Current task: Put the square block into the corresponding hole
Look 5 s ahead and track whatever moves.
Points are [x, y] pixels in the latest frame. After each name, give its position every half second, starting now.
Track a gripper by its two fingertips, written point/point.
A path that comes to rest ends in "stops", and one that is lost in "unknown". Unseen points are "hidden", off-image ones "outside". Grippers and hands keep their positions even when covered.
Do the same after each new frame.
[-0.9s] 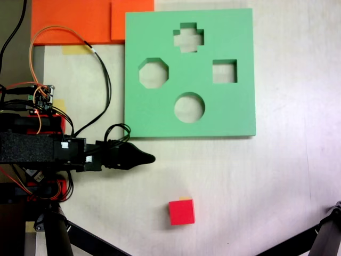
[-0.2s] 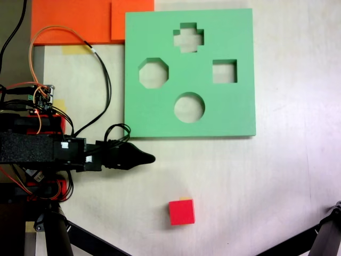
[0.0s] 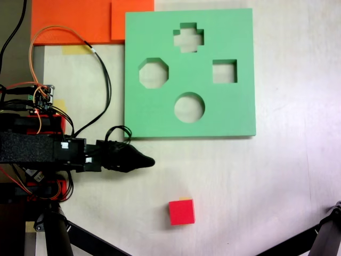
red square block: [182, 212] [182, 212] [182, 212] [182, 212] [182, 212] [181, 210] [179, 205] [172, 191] [184, 146] [207, 94] [217, 73]
black robot gripper: [153, 161]/[154, 162] [133, 166]/[136, 186] [140, 178]/[139, 209] [175, 191]/[176, 230] [183, 197]/[186, 234] [181, 198]/[182, 225] [178, 194]/[178, 217] [172, 181]/[172, 204] [182, 135]/[181, 159] [203, 84]/[201, 107] [215, 63]/[214, 86]

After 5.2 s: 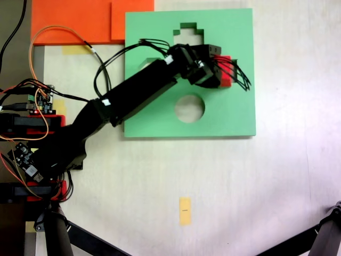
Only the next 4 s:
red square block: [219, 71] [224, 67] [227, 67] stops
black robot gripper: [217, 61]/[217, 84] [221, 57]/[221, 80] [224, 58]/[225, 81] [226, 59]/[226, 83] [226, 60]/[226, 97] [206, 61]/[214, 105] [184, 84]/[198, 116] [169, 122]/[177, 138] [154, 159]/[156, 159]

